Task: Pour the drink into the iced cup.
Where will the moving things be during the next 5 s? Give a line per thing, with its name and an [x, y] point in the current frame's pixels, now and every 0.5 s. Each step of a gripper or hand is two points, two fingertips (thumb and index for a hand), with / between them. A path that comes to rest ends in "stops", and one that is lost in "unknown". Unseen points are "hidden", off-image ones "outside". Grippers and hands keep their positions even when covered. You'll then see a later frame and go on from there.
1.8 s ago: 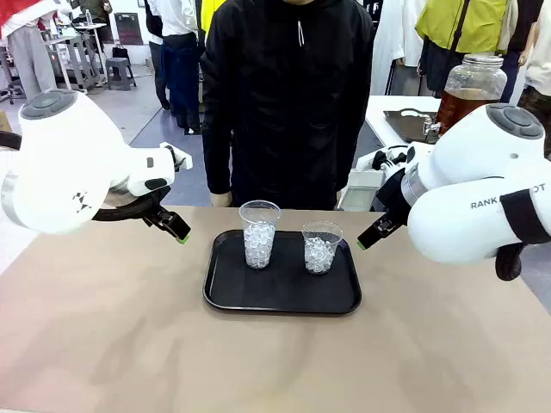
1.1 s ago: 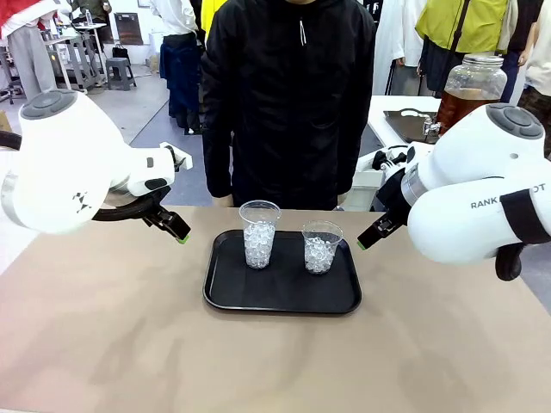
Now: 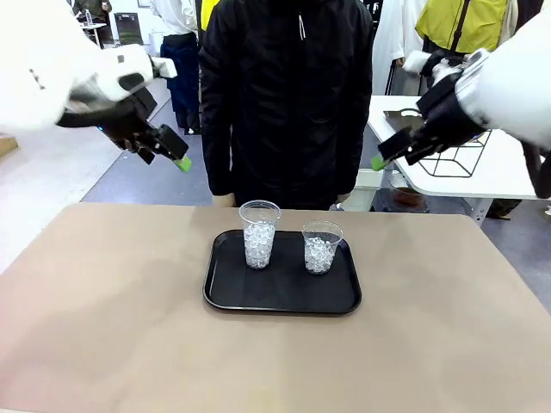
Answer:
hand on the left: [233, 209]/[226, 216] [233, 209]/[226, 216] [235, 210]/[229, 216] [237, 210]/[230, 216] [238, 209]/[231, 215] [238, 208]/[231, 215] [238, 207]/[231, 214] [238, 207]/[231, 214] [238, 205]/[232, 212] [239, 202]/[233, 209] [240, 199]/[235, 206]
hand on the right: [336, 204]/[338, 210] [335, 204]/[337, 210] [335, 204]/[339, 210] [336, 205]/[339, 210] [337, 205]/[340, 210] [338, 205]/[341, 210] [344, 204]/[348, 209] [360, 201]/[366, 207] [350, 197]/[352, 206] [324, 192]/[319, 206] [297, 187]/[285, 206]
robot's left gripper: [188, 169]/[155, 160] [177, 145]/[152, 163] [177, 148]/[156, 171] [172, 146]/[152, 171] [158, 157]/[149, 193] [169, 164]/[164, 200] [173, 160]/[169, 197] stops
robot's right gripper: [406, 164]/[374, 167] [414, 155]/[396, 134] [412, 168]/[399, 144] [414, 171]/[401, 144] [419, 185]/[420, 145] [412, 199]/[415, 159] [405, 200]/[410, 160] stops

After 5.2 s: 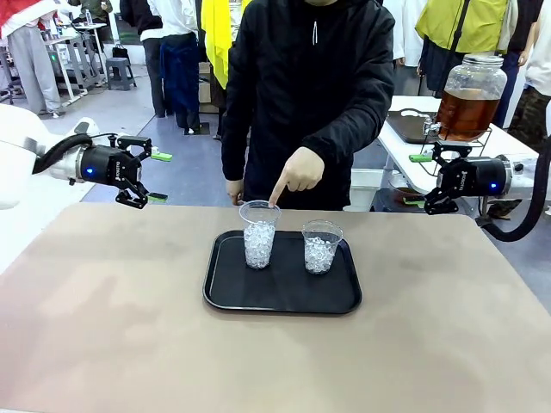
hand on the left: [240, 198]/[236, 205] [238, 199]/[233, 206] [236, 200]/[231, 207] [236, 200]/[231, 207] [238, 200]/[234, 207] [238, 201]/[234, 208] [238, 201]/[233, 208] [233, 202]/[228, 209] [223, 204]/[218, 211] [216, 207]/[211, 214] [215, 209]/[210, 216]
hand on the right: [287, 185]/[271, 206] [287, 180]/[271, 201] [288, 176]/[271, 196] [289, 173]/[273, 193] [289, 172]/[273, 192] [289, 172]/[272, 192] [288, 172]/[272, 192] [287, 175]/[271, 195] [286, 180]/[270, 201] [283, 183]/[267, 203] [295, 176]/[280, 194]
robot's left gripper: [173, 161]/[169, 198] [173, 161]/[169, 198] [174, 171]/[175, 196] [172, 189]/[178, 202] [173, 187]/[179, 197] [186, 202]/[193, 188] [197, 216]/[202, 196] [197, 216]/[202, 195] [213, 227]/[216, 203] [228, 237]/[229, 214] [236, 240]/[236, 217]

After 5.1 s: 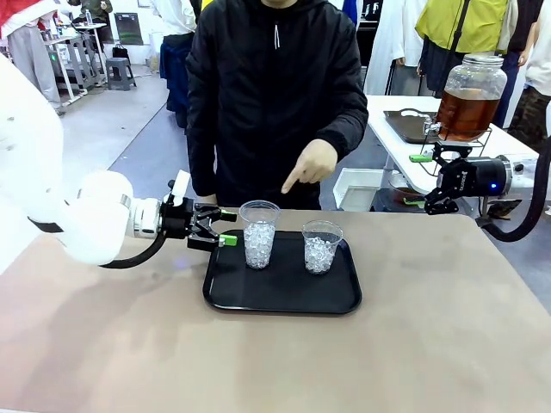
tall clear plastic cup with ice: [259, 234] [259, 234] [259, 234] [259, 234] [259, 234] [261, 233] [262, 219] [263, 181] stops
hand on the left: [215, 209]/[210, 216] [216, 208]/[211, 215] [217, 208]/[212, 215] [217, 209]/[212, 216] [219, 210]/[214, 217] [219, 210]/[214, 217] [220, 210]/[215, 217] [222, 210]/[217, 217] [227, 209]/[221, 216] [230, 206]/[224, 213] [232, 205]/[226, 212]
hand on the right: [299, 175]/[283, 192] [317, 199]/[315, 208] [324, 207]/[329, 214] [324, 209]/[328, 216] [325, 210]/[330, 217] [325, 210]/[330, 217] [326, 210]/[330, 217] [328, 211]/[333, 217] [330, 204]/[334, 212] [315, 176]/[321, 186] [297, 149]/[308, 160]
robot's left gripper: [238, 241]/[238, 218] [243, 243]/[244, 220] [252, 243]/[254, 219] [259, 246]/[260, 223] [263, 248]/[265, 225] [269, 246]/[270, 231] [270, 236]/[270, 221] [274, 183]/[273, 170] [274, 188]/[272, 176] stops

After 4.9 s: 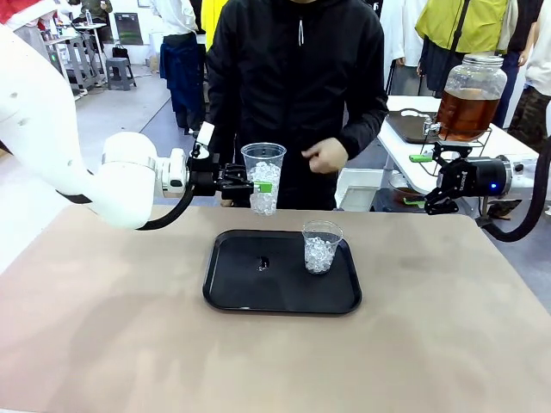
hand on the left: [232, 205]/[226, 212] [232, 205]/[226, 212] [236, 203]/[232, 209] [245, 201]/[241, 207] [245, 202]/[241, 208] [244, 200]/[239, 207] [238, 202]/[234, 208] [234, 200]/[231, 206] stops
hand on the right: [302, 154]/[311, 165] [277, 127]/[296, 139] [253, 151]/[259, 172] [255, 155]/[257, 164] [254, 155]/[257, 164] [254, 154]/[257, 163] [251, 152]/[254, 161] [255, 152]/[259, 161] [254, 150]/[258, 159] [252, 150]/[257, 159] [251, 154]/[257, 163]
robot's left gripper: [274, 188]/[272, 176] [274, 188]/[272, 176] [274, 188]/[272, 176] [274, 188]/[272, 176] [274, 188]/[272, 176] [274, 188]/[272, 176] [269, 189]/[268, 174] [241, 198]/[243, 180] [200, 214]/[205, 193] [184, 225]/[189, 203] [187, 224]/[192, 202]

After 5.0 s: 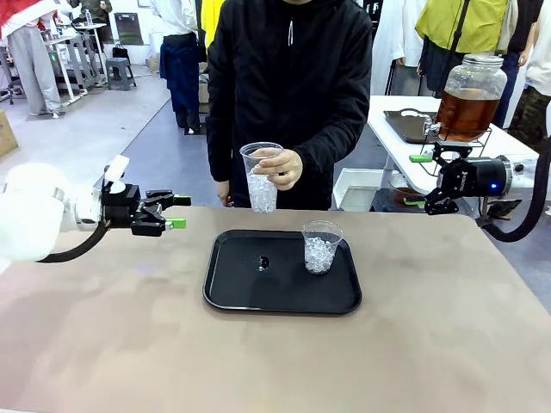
tall clear plastic cup with ice: [262, 177] [269, 174] [312, 162] [375, 151] [399, 149] [409, 147] [413, 146] stops
hand on the left: [230, 200]/[227, 206] [225, 204]/[220, 210] [233, 210]/[226, 218] outside [330, 210]/[324, 219] [365, 175]/[361, 184] [411, 129]/[412, 126] [430, 118]/[435, 113] [435, 119]/[441, 114] [439, 119]/[446, 114] [439, 119]/[446, 114]
hand on the right: [251, 154]/[257, 163] [260, 152]/[265, 164] [305, 142]/[315, 154] [372, 131]/[382, 145] [401, 133]/[412, 135] [414, 132]/[424, 131] stops

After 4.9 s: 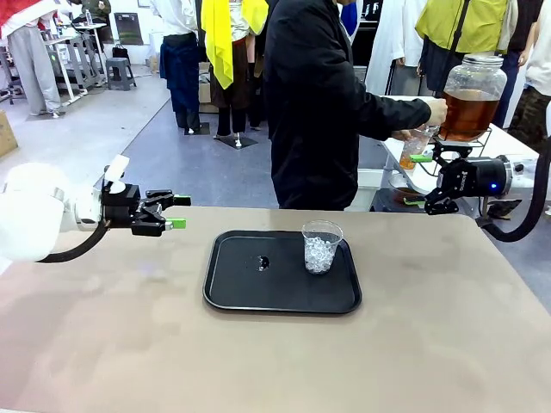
tall clear plastic cup with ice: [415, 146] [415, 146] [415, 146] [415, 146] [415, 146] [415, 147] [414, 147] [409, 148] [399, 141] [388, 123] [395, 103]
hand on the left: [439, 119]/[446, 114] [439, 119]/[446, 114] [439, 119]/[446, 114] [439, 119]/[446, 114] [438, 119]/[445, 114] [436, 119]/[443, 114] [431, 122]/[437, 116] [427, 129]/[432, 122] [403, 151]/[406, 147] [350, 193]/[346, 198] outside
hand on the right: [411, 135]/[424, 132] [411, 135]/[424, 132] [411, 135]/[424, 132] [411, 135]/[424, 132] [411, 135]/[424, 132] [411, 136]/[424, 132] [410, 136]/[423, 132] outside outside [386, 108]/[397, 103] [397, 95]/[405, 89]

